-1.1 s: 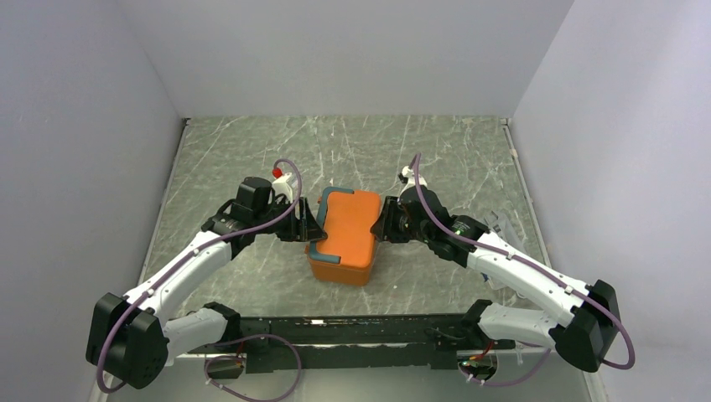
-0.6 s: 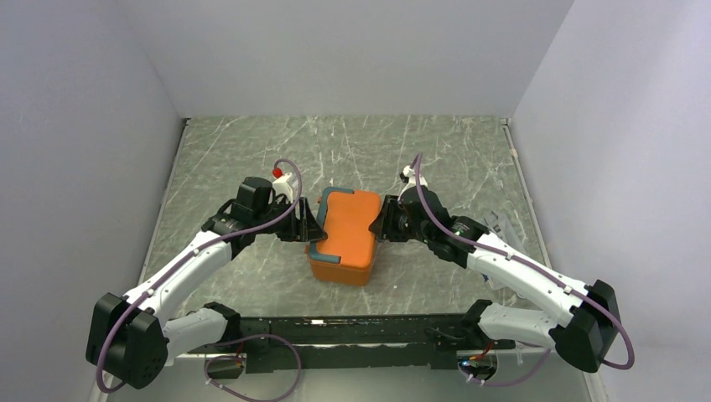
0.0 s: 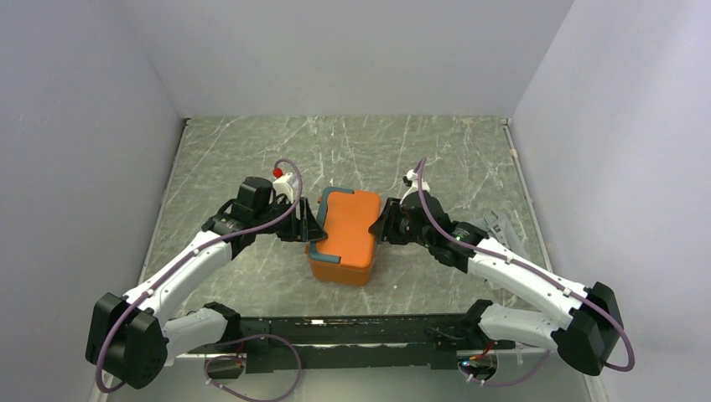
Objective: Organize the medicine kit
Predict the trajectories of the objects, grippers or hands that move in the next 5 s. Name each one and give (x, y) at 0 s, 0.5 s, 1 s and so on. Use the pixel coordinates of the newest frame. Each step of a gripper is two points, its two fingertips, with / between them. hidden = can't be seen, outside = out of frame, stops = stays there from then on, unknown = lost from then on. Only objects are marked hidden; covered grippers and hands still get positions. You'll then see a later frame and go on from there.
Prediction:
robot's right gripper: (370, 229)/(379, 230) (379, 219)/(390, 221) (389, 225)/(390, 225) (386, 226)/(387, 226) stops

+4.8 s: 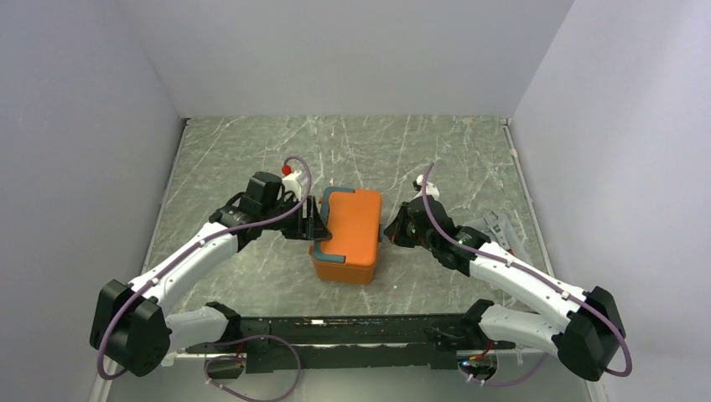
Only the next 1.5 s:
robot's left gripper: (317, 235)/(331, 236) (317, 235)/(332, 236) (313, 229)/(329, 232) (280, 201)/(312, 208)
robot's right gripper: (384, 231)/(384, 231) (385, 231)/(385, 231) (386, 232)/(393, 232) (396, 225)/(421, 227)

